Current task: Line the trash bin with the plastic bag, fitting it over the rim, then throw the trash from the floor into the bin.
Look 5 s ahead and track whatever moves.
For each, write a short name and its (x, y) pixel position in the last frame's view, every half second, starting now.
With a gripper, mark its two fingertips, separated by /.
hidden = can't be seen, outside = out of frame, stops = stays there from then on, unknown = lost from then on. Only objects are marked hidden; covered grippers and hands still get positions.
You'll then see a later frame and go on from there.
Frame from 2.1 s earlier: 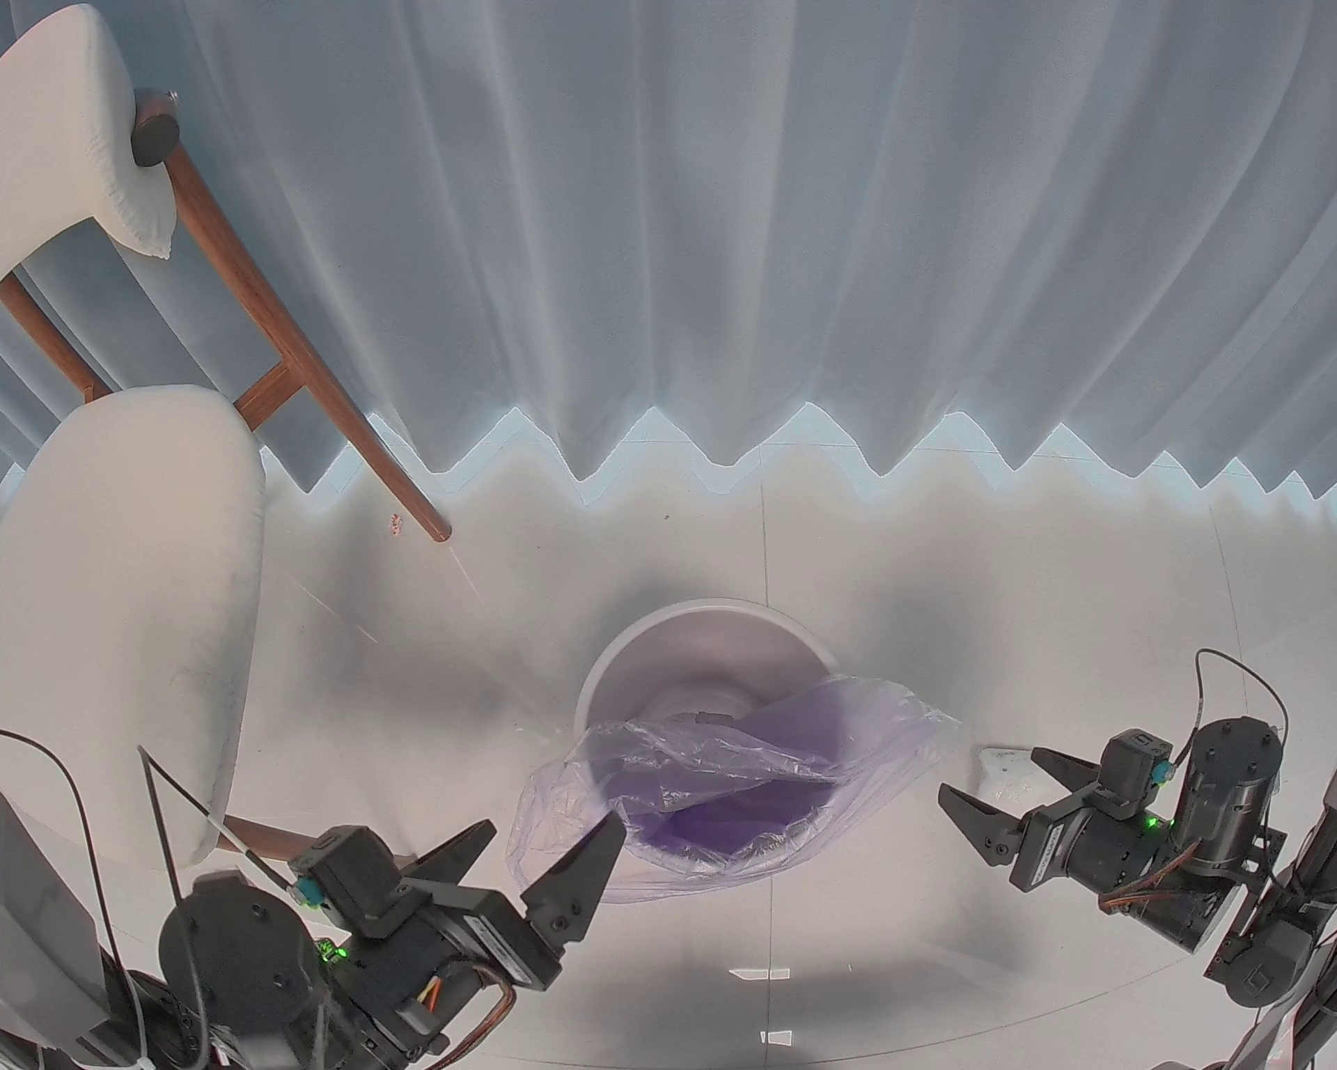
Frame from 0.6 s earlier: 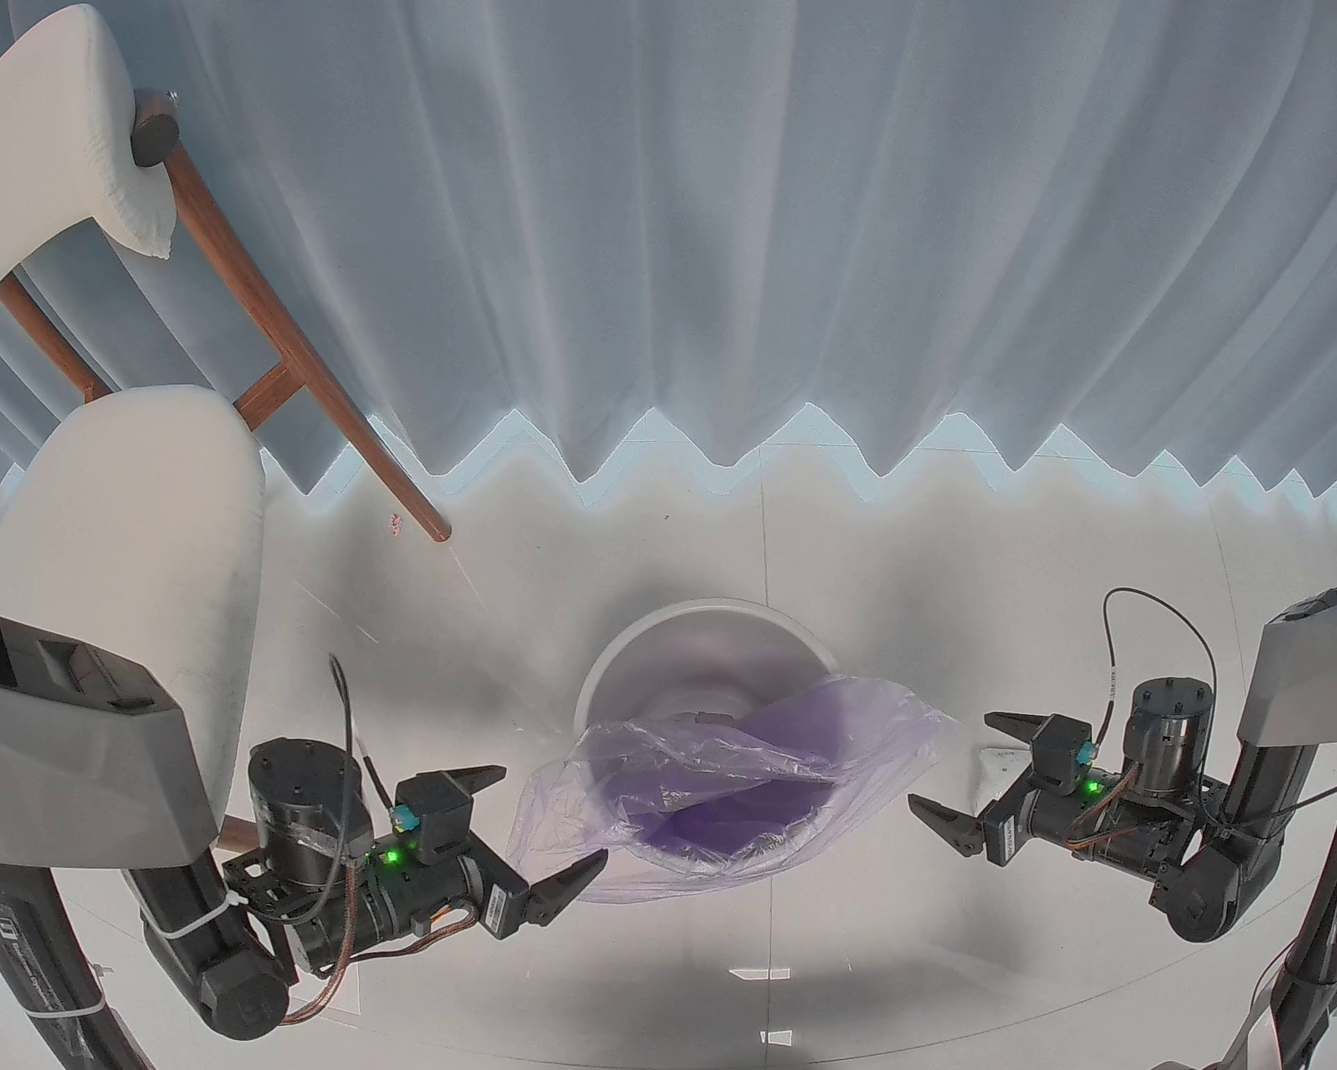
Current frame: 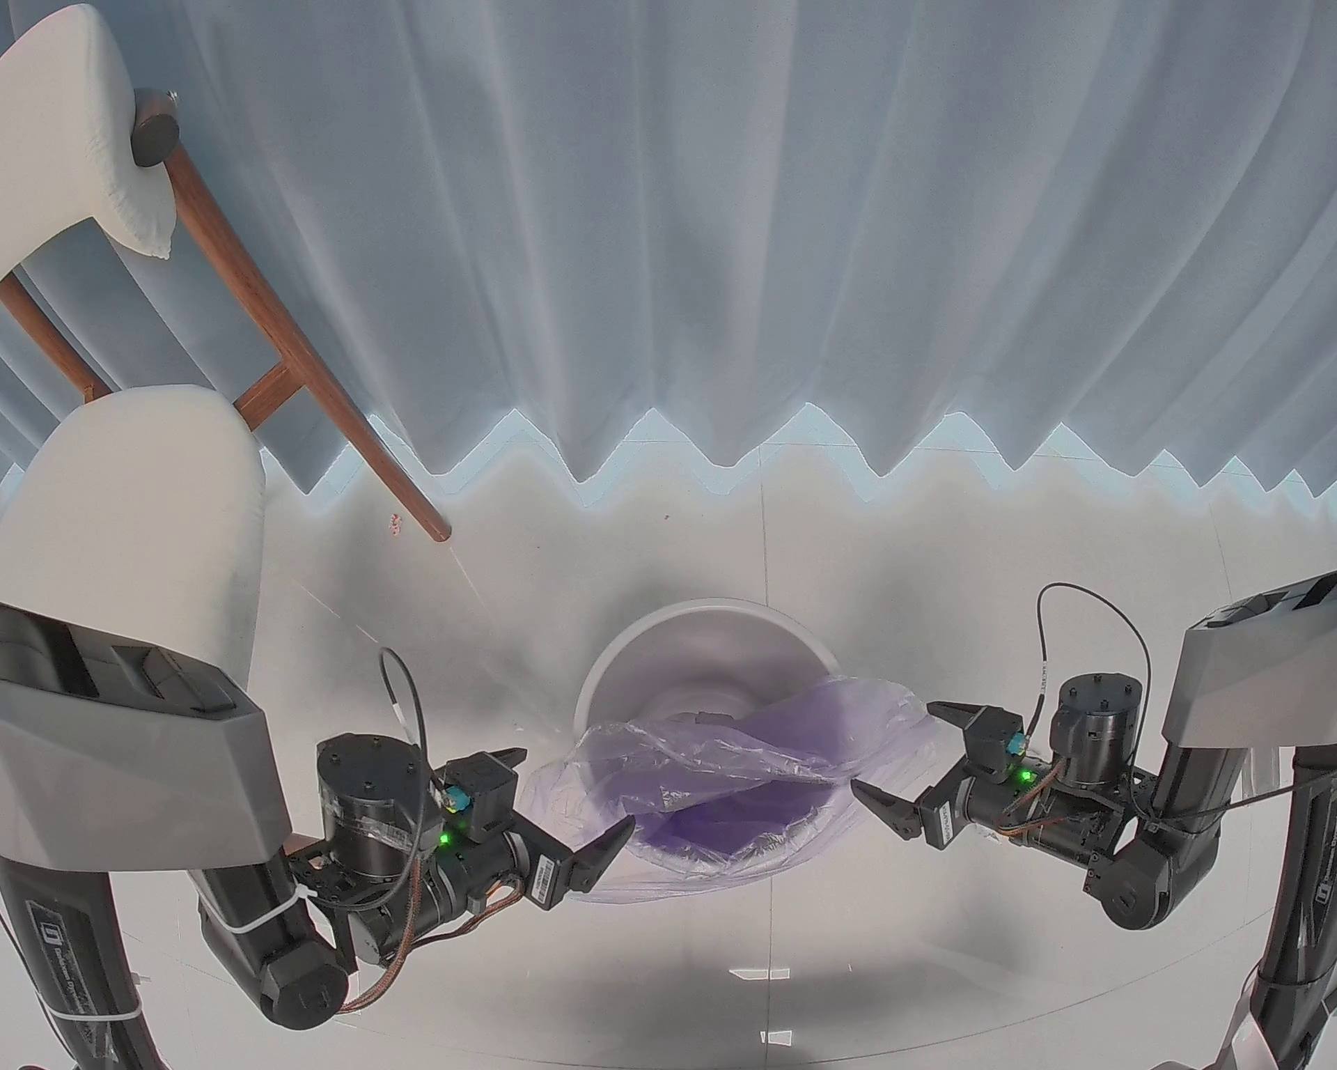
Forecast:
purple plastic bag: (731, 790) (730, 773) (729, 761) (732, 771) (733, 793) (726, 803) (721, 809) (727, 806) (731, 805) (727, 750) (725, 720)
robot's left gripper: (527, 759)/(627, 824) (579, 762)/(584, 765) (588, 684)/(593, 687) (584, 644)/(589, 645) (552, 691)/(557, 692) (521, 728)/(525, 729) (507, 759)/(512, 759) (475, 756)/(533, 759) (437, 752)/(536, 742) (442, 820)/(542, 802) (495, 745)/(567, 679)
robot's right gripper: (860, 789)/(933, 717) (891, 719)/(896, 715) (880, 632)/(885, 630) (873, 625)/(877, 624) (871, 632)/(875, 632) (861, 647)/(865, 648) (858, 695)/(862, 696) (838, 687)/(899, 704) (911, 700)/(965, 739) (1004, 723)/(1054, 765) (1030, 704)/(1076, 754)

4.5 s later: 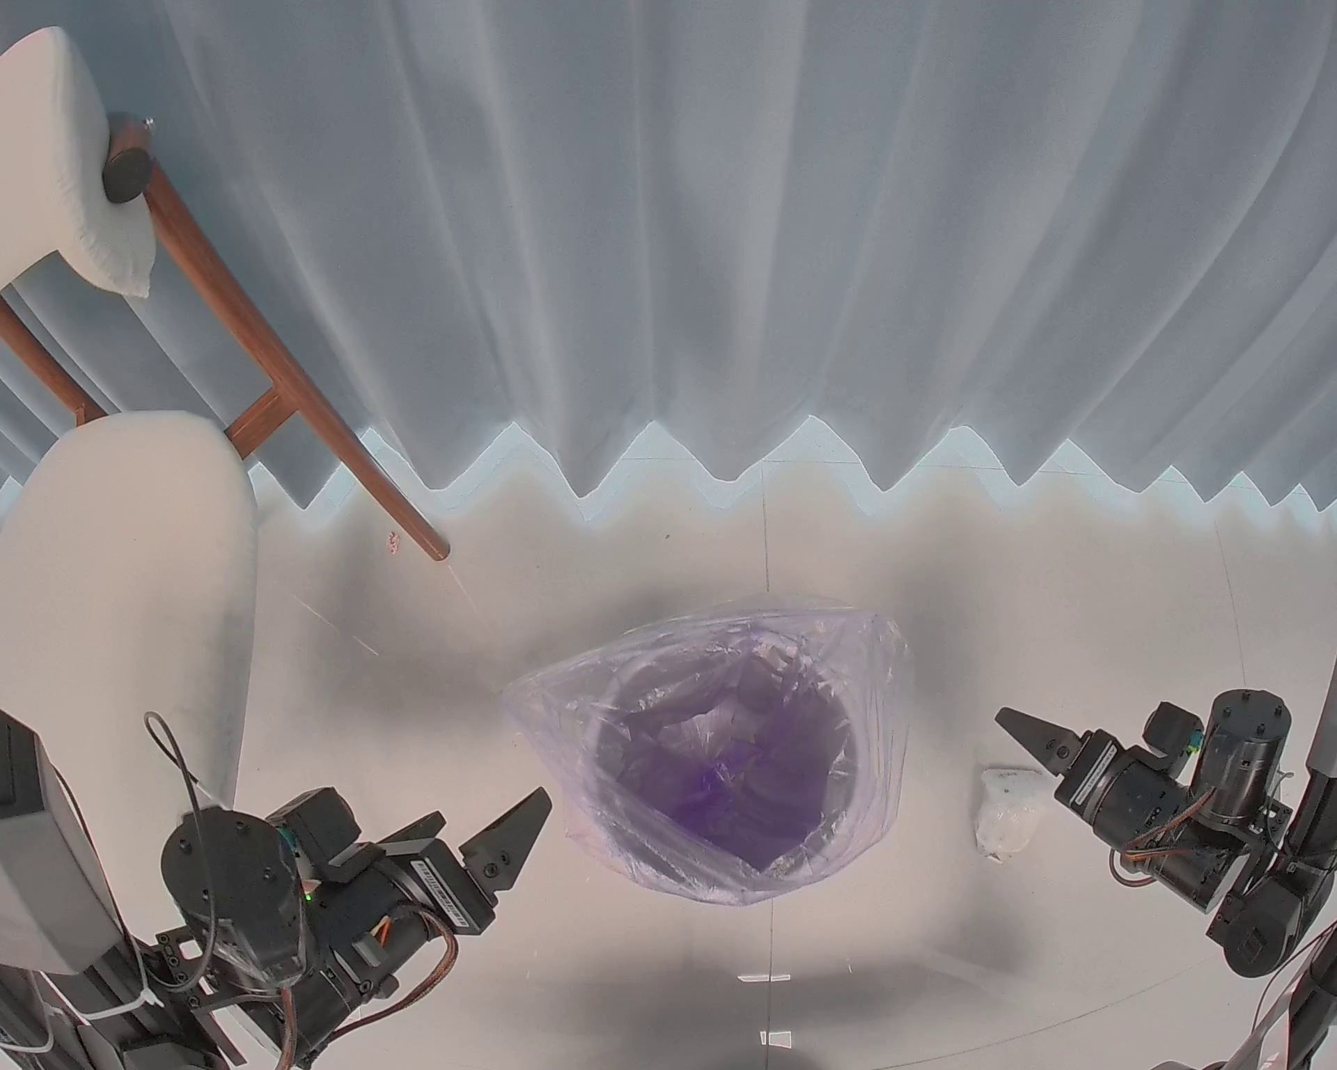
purple plastic bag: (727, 750) (725, 720) (723, 696) (723, 696) (723, 696) (723, 696) (720, 697) (711, 702) (716, 701) (714, 704) (710, 713)
robot's left gripper: (442, 820)/(542, 802) (495, 745)/(567, 679) (587, 822)/(662, 773) (534, 840)/(616, 825) (571, 793)/(646, 763) (589, 774)/(663, 743) (598, 760)/(671, 728) (608, 756)/(681, 724) (621, 737)/(625, 736) (585, 781)/(589, 780) (546, 852)/(550, 852)
robot's right gripper: (1004, 723)/(1054, 765) (1030, 704)/(1076, 754) (1039, 717)/(1083, 772) (1035, 721)/(1079, 776) (1037, 719)/(1079, 776) (1037, 719)/(1079, 776) (1036, 720)/(1078, 777) (1037, 719)/(1078, 778) (1039, 718)/(1080, 778) (1038, 719)/(1080, 778) (1001, 778)/(1052, 826)

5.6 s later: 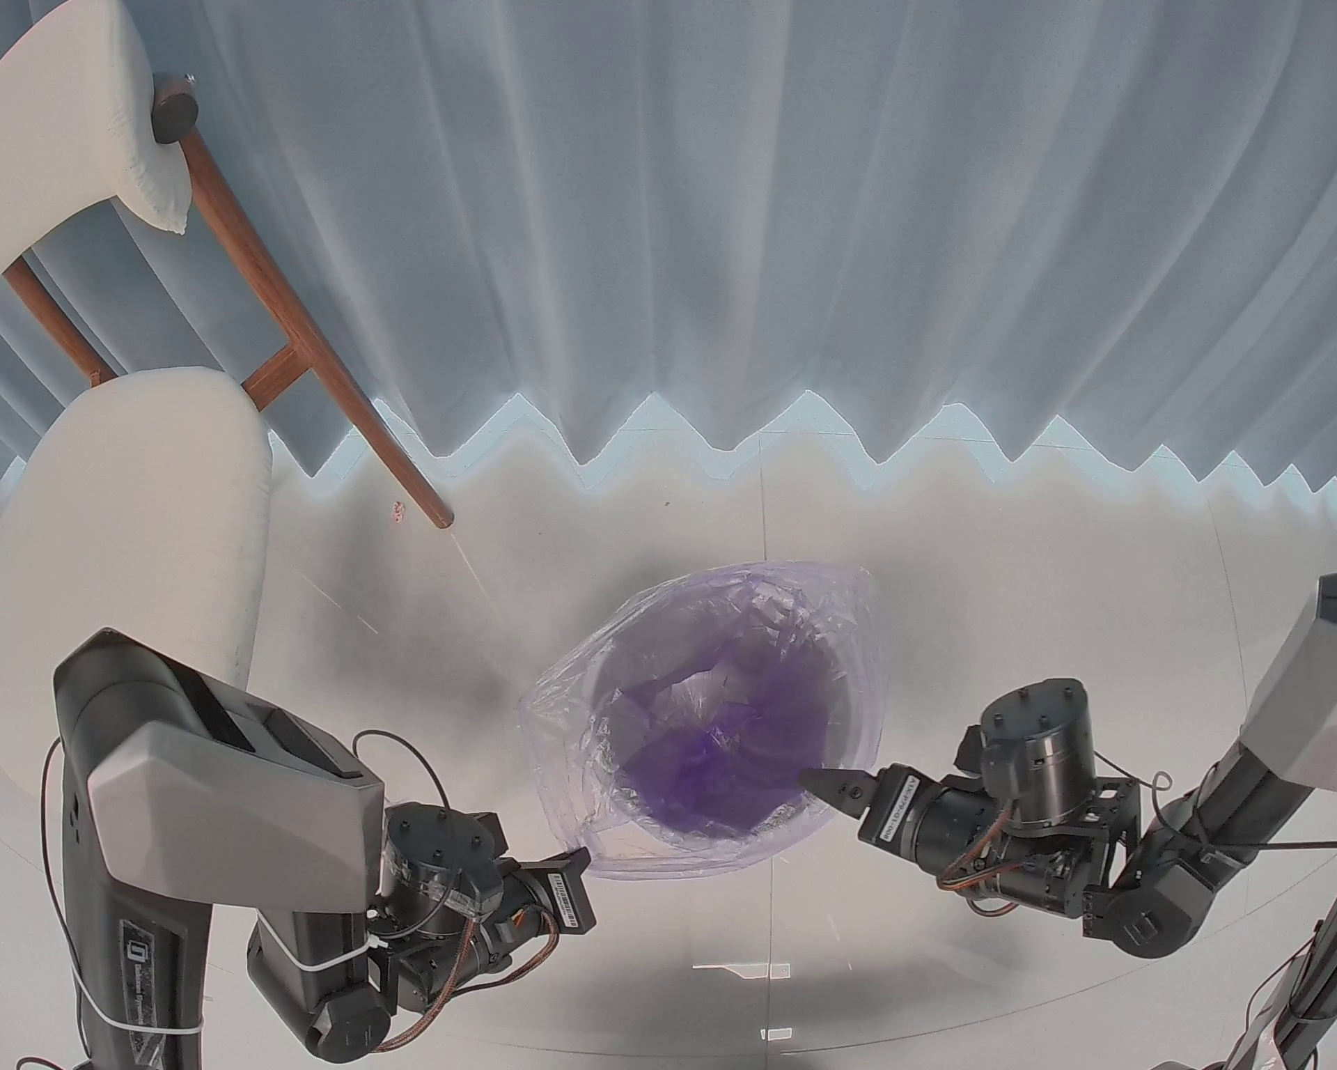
purple plastic bag: (706, 723) (706, 723) (706, 723) (714, 719) (719, 715) (714, 717) (714, 739) (717, 798) (719, 821) (715, 821) (708, 820)
robot's left gripper: (580, 858)/(585, 858) (591, 852)/(596, 852) (577, 866)/(581, 866) (562, 842)/(567, 843) (553, 800)/(558, 800) (492, 830)/(590, 823) (493, 727)/(593, 725) (491, 683)/(598, 678) (543, 745)/(650, 755) (577, 731)/(594, 732) (544, 718)/(549, 717)
robot's right gripper: (808, 781)/(890, 821) (776, 802)/(849, 829) (816, 842)/(821, 843) (823, 861)/(828, 861) (833, 827)/(842, 829) (831, 831)/(913, 852) (880, 730)/(954, 751) (889, 654)/(964, 686) (890, 664)/(965, 695) (886, 674)/(961, 704) (885, 698)/(961, 725)

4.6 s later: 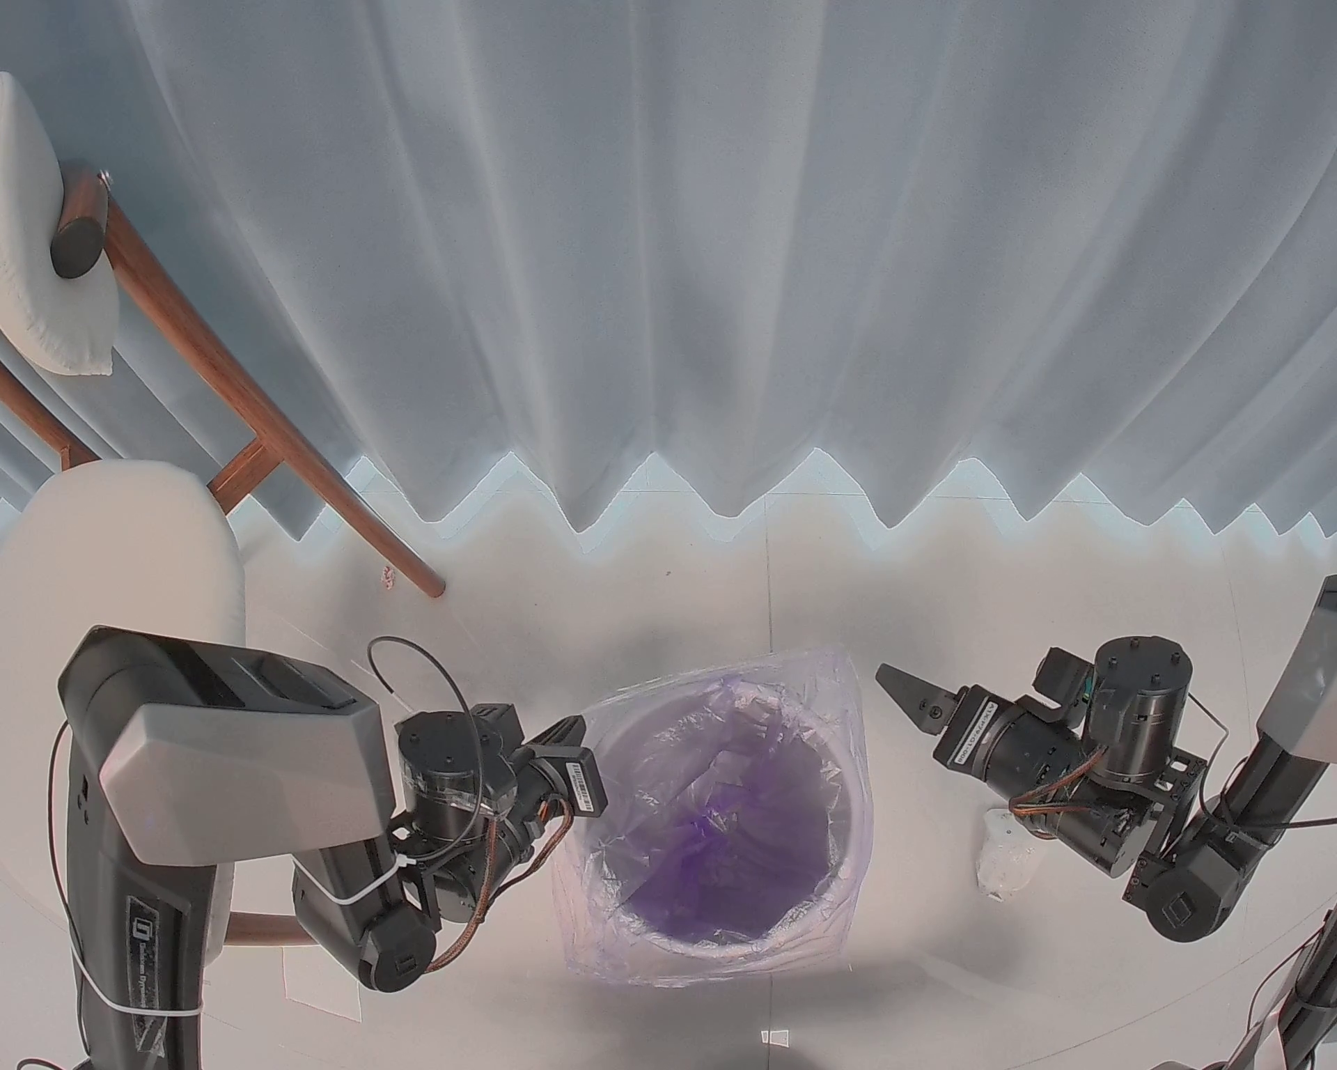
robot's left gripper: (575, 725)/(580, 725) (541, 722)/(546, 721) (543, 731)/(548, 731) (545, 731)/(549, 730) (532, 737)/(536, 735) (527, 734)/(531, 732) (533, 738)/(537, 736) (486, 730)/(571, 694) (479, 742)/(563, 701) (476, 741)/(560, 699) (455, 695)/(543, 644)
robot's right gripper: (886, 677)/(961, 707) (883, 706)/(960, 732) (859, 689)/(933, 718) (863, 710)/(885, 718) (890, 721)/(894, 722) (902, 684)/(909, 686) (860, 690)/(929, 709) (839, 734)/(913, 745) (873, 746)/(877, 747) (889, 763)/(893, 763) (892, 770)/(912, 769)

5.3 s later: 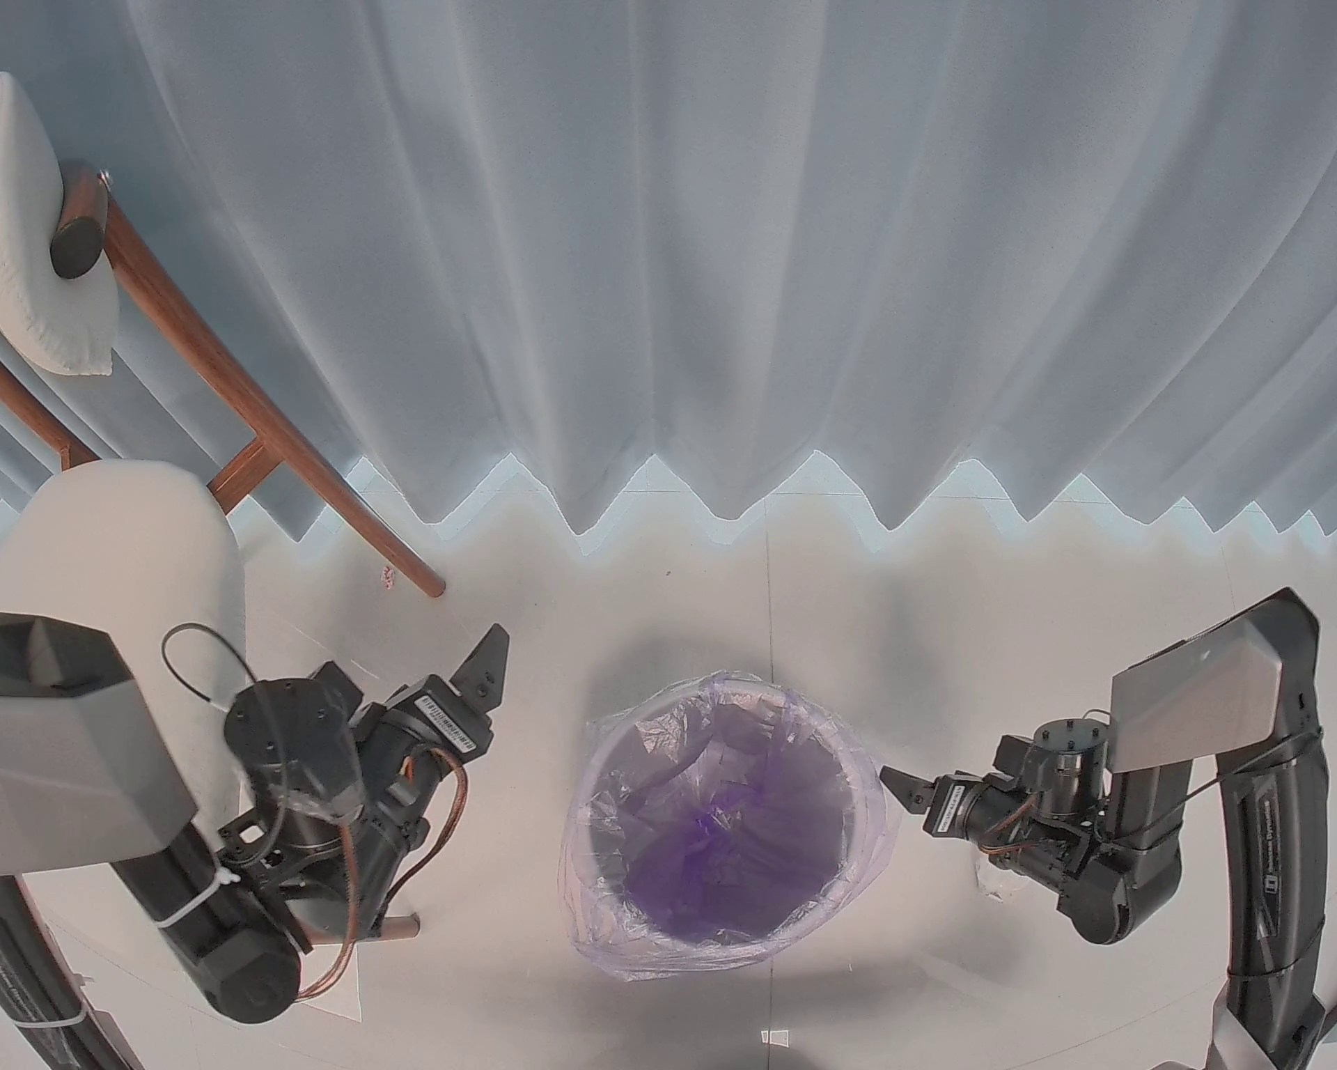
purple plastic bag: (723, 828) (721, 787) (719, 726) (719, 704) (717, 660) (716, 629) stops
robot's left gripper: (411, 694)/(499, 639) (321, 760)/(380, 693) (277, 783)/(319, 712) (260, 822)/(278, 735) (336, 912)/(359, 837) (443, 971)/(490, 911) (549, 844)/(552, 840) (540, 809)/(607, 762) (536, 789)/(592, 733) (556, 784)/(614, 728) (558, 806)/(637, 777)
robot's right gripper: (887, 777)/(958, 783) (981, 768)/(1051, 789) (1027, 809)/(1102, 834) (955, 916)/(1040, 923) (882, 883)/(967, 881) (899, 844)/(983, 855) (912, 817)/(990, 842) stops

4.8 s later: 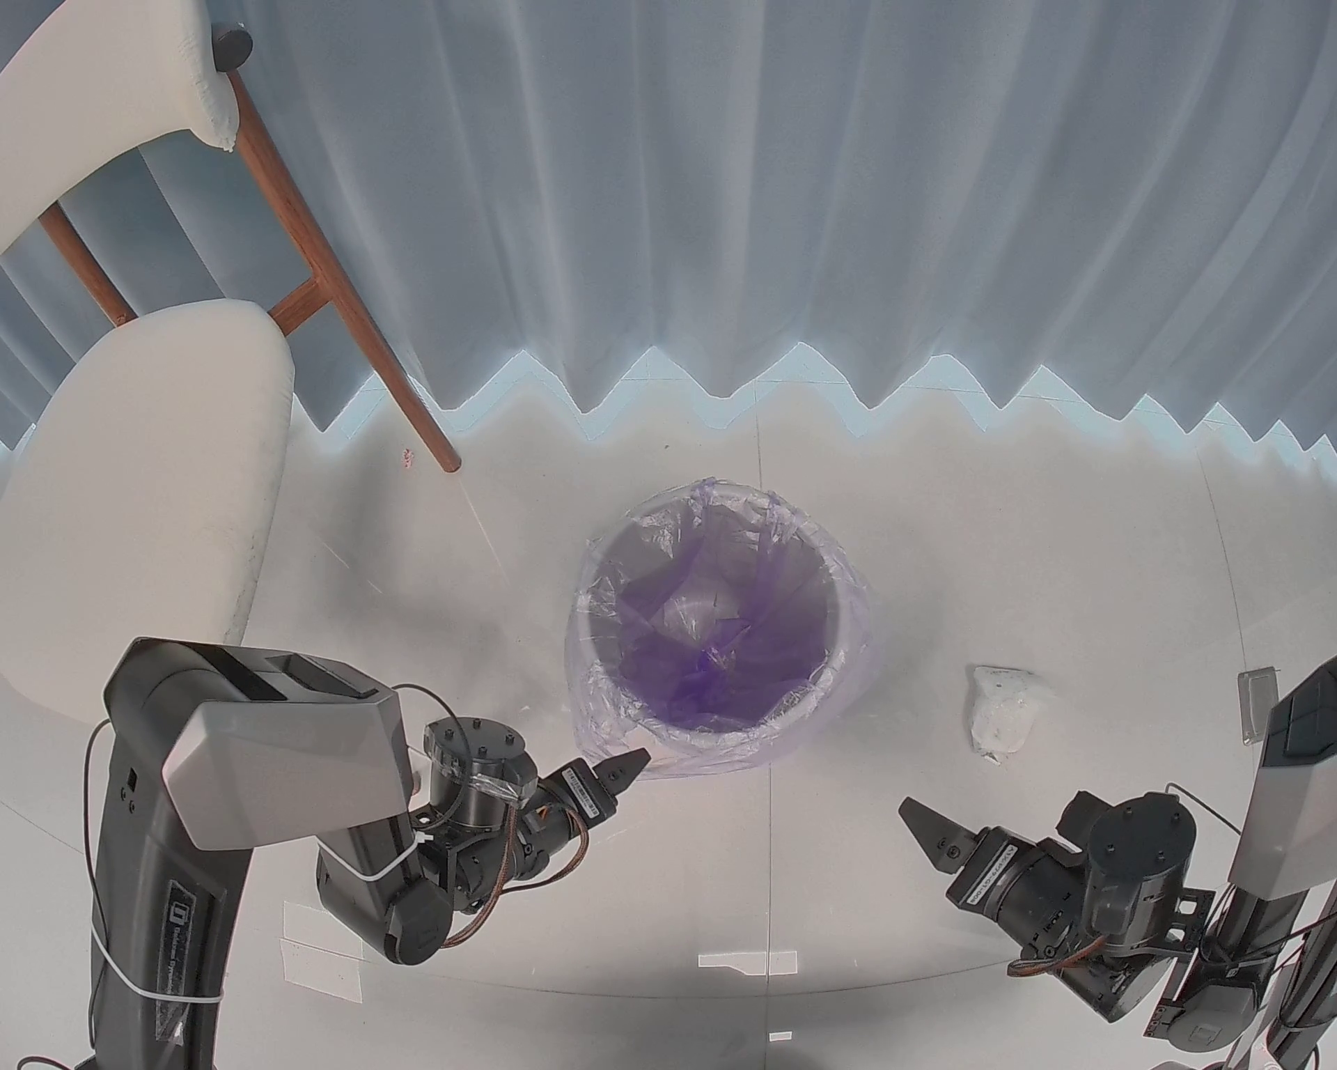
robot's left gripper: (574, 801)/(644, 758) (540, 819)/(624, 796) (558, 790)/(645, 768) (516, 829)/(609, 815) (372, 763)/(451, 742) (234, 796)/(290, 783) (169, 750)/(227, 736) (140, 723)/(204, 705) (134, 683)/(205, 655) (158, 715)/(236, 692) (140, 730)/(216, 706)
robot's right gripper: (912, 811)/(987, 842) (912, 813)/(988, 844) (905, 827)/(984, 854) (905, 731)/(976, 762) (855, 637)/(925, 670) (835, 651)/(903, 676) (836, 685)/(906, 707) (870, 720)/(944, 742) (932, 751)/(1010, 766) (891, 673)/(970, 696) (769, 653)/(859, 688)

